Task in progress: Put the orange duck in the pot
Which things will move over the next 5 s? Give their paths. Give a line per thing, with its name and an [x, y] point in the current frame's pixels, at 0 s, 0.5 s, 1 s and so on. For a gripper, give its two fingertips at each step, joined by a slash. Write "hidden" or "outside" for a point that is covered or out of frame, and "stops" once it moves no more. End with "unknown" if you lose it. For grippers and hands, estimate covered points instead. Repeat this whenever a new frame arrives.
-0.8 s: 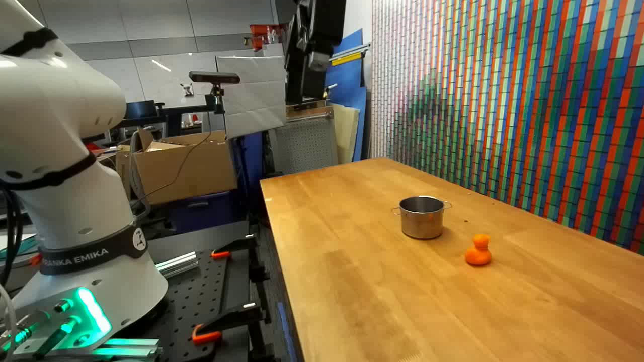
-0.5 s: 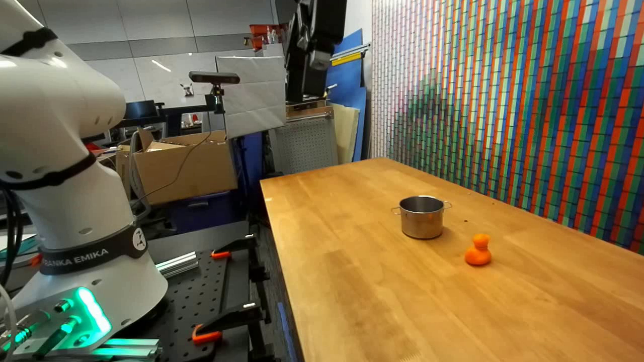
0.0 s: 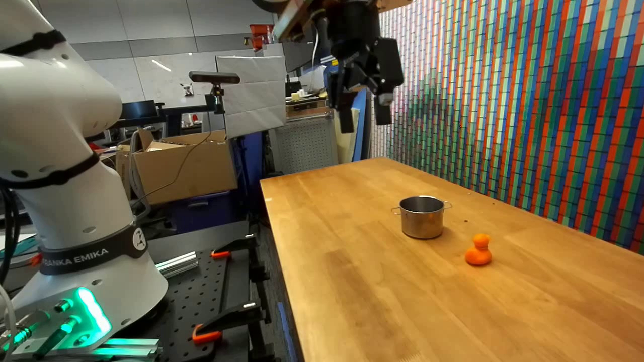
orange rubber duck: [479, 251] [479, 251] [479, 251] [479, 251] [482, 249] [486, 246] [467, 205] [445, 177] [430, 178] hidden hidden
gripper: [383, 124]/[348, 133] [479, 165]/[433, 173] [499, 241]/[455, 231] [487, 262]/[453, 244] [486, 263]/[462, 251] [499, 258]/[482, 250] [489, 216]/[472, 209] [456, 186]/[441, 181] [432, 194]/[415, 186] [450, 186]/[419, 175] [465, 145]/[426, 141]

